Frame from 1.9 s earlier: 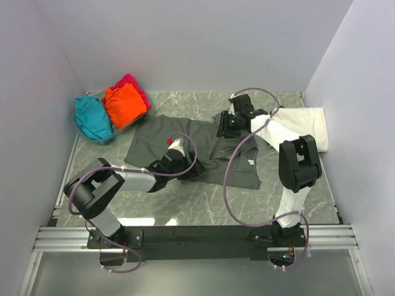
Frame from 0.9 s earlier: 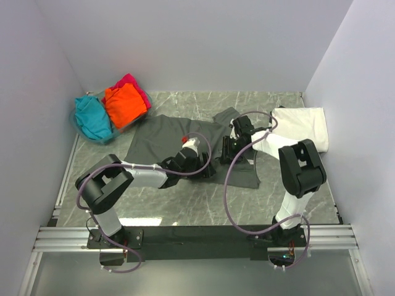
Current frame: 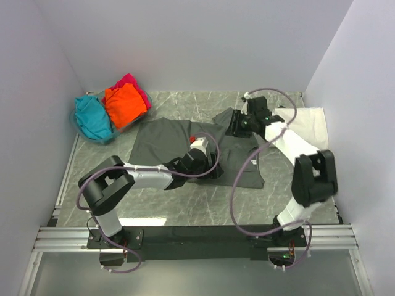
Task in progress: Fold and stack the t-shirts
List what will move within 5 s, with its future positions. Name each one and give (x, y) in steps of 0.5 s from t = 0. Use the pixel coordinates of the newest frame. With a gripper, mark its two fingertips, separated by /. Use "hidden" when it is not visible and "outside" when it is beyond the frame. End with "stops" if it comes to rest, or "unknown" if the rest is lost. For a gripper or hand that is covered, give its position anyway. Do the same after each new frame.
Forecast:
dark grey t-shirt: (196, 152) (197, 152) (196, 155) (196, 161) (193, 168) (193, 168) (195, 170) (197, 173) stops
robot's left gripper: (208, 171)/(223, 171) (175, 162)/(191, 159) (168, 168)/(183, 163) (169, 179)/(184, 173) (157, 187)/(174, 178) (156, 184)/(172, 176) (159, 183)/(175, 176) (153, 176)/(170, 169) (130, 147)/(146, 139) (129, 146)/(142, 140) (136, 147)/(142, 145)
robot's right gripper: (226, 134)/(233, 135) (229, 168)/(237, 170) (229, 175)/(237, 177) (233, 187)/(242, 189) (234, 183)/(243, 186) (228, 174)/(237, 177) (230, 179)/(241, 183) (236, 184)/(248, 188) (233, 176)/(244, 180) stops

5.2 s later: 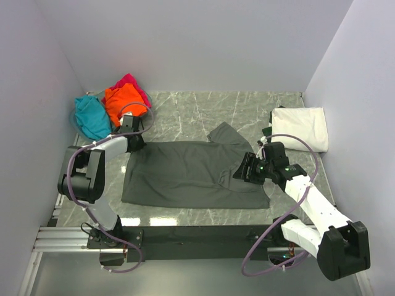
robot's left gripper: (141, 146)/(141, 146) (152, 150)/(156, 149) (143, 146)/(157, 141) (148, 152)/(160, 147) (154, 152)/(154, 152) (152, 159)/(164, 157) (150, 155)/(161, 152) (155, 156)/(156, 156) (147, 150)/(147, 150) stops
robot's right gripper: (233, 176)/(244, 179) (232, 175)/(243, 178) (231, 175)/(241, 178) (231, 174)/(241, 177) (231, 174)/(241, 177) (230, 175)/(241, 178) (231, 174)/(241, 177) (230, 174)/(241, 176) (226, 137)/(237, 139) (227, 117)/(238, 118) (226, 125)/(236, 126)

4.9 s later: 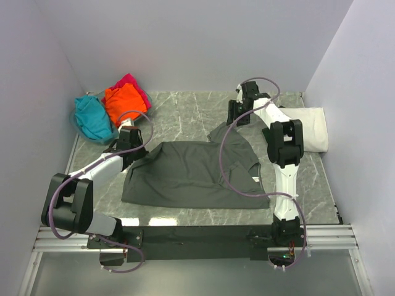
dark grey t-shirt: (197, 173) (197, 173) (197, 173) (197, 173) (197, 173) (197, 173) (196, 175) (195, 180) (195, 184) stops
robot's left gripper: (145, 151)/(145, 151) (143, 151)/(143, 151) (142, 151)/(142, 151) (142, 151)/(142, 151) (142, 151)/(142, 151) (138, 147)/(138, 147) (134, 144)/(134, 144) (129, 150)/(129, 150) (124, 157)/(124, 157) (121, 167)/(126, 163) (125, 165)/(132, 159)
robot's right gripper: (227, 124)/(236, 125) (220, 129)/(230, 129) (221, 121)/(231, 120) (221, 124)/(231, 123) (225, 126)/(228, 126) (228, 132)/(228, 132) (231, 143)/(231, 143) (240, 156)/(240, 156) (246, 167)/(246, 167) (247, 176)/(247, 176) (243, 177)/(250, 177)

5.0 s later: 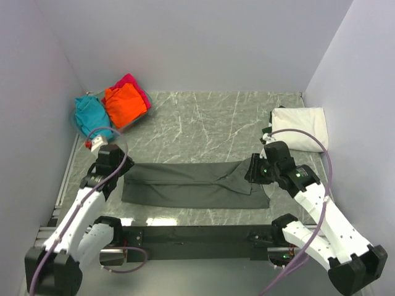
robot's left gripper: (123, 166)/(131, 159) (158, 161)/(167, 157) (181, 164)/(190, 162) (187, 164)/(196, 162) (186, 166)/(196, 164) (186, 166)/(196, 164) (187, 166)/(196, 164) (188, 166)/(197, 164) (185, 166)/(195, 163) (179, 164)/(190, 161) (178, 164)/(188, 160)
robot's right gripper: (244, 177)/(251, 178) (228, 174)/(235, 174) (226, 177)/(233, 177) (226, 181)/(228, 181) (228, 184)/(228, 184) (230, 194)/(233, 194) (226, 191)/(232, 191) (226, 172)/(234, 172) (236, 163)/(246, 165) (240, 161)/(249, 164) (241, 165)/(244, 166)

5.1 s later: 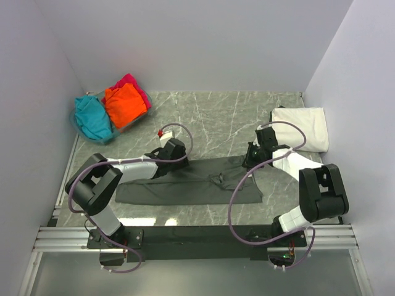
dark grey t-shirt: (189, 182) (188, 181) (186, 181) (186, 181) (189, 178) (193, 175) stops
robot's left gripper: (177, 164)/(188, 160) (175, 164)/(186, 160) (172, 164)/(184, 161) (171, 177)/(182, 174) (177, 176)/(189, 174) (184, 174)/(195, 171) (176, 176)/(189, 173) (176, 178)/(189, 174) (176, 178)/(189, 174) (174, 177)/(187, 173) (172, 177)/(185, 173)
robot's right gripper: (243, 165)/(244, 165) (246, 164)/(250, 165) (239, 162)/(248, 164) (230, 172)/(238, 174) (226, 152)/(233, 154) (226, 124)/(234, 126) (219, 144)/(226, 145) (218, 149)/(225, 149) (217, 151)/(224, 151) (220, 155)/(220, 155) (221, 160)/(223, 160)

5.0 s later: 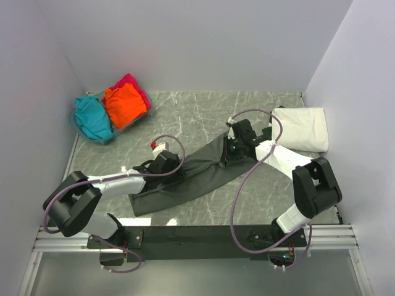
robot's left gripper: (172, 177)/(185, 173) (171, 177)/(184, 173) (178, 159)/(191, 155) (186, 160)/(199, 157) (189, 161)/(201, 158) (189, 161)/(201, 158) (189, 162)/(202, 159) (186, 165)/(198, 162) (186, 165)/(198, 162) (182, 166)/(195, 163) (170, 175)/(183, 172)
robot's right gripper: (221, 160)/(223, 160) (225, 163)/(233, 163) (229, 155)/(237, 156) (232, 155)/(237, 155) (237, 157)/(237, 157) (241, 156)/(241, 156) (236, 161)/(246, 162) (219, 147)/(227, 147) (220, 167)/(228, 166) (223, 149)/(231, 150) (235, 134)/(242, 136)

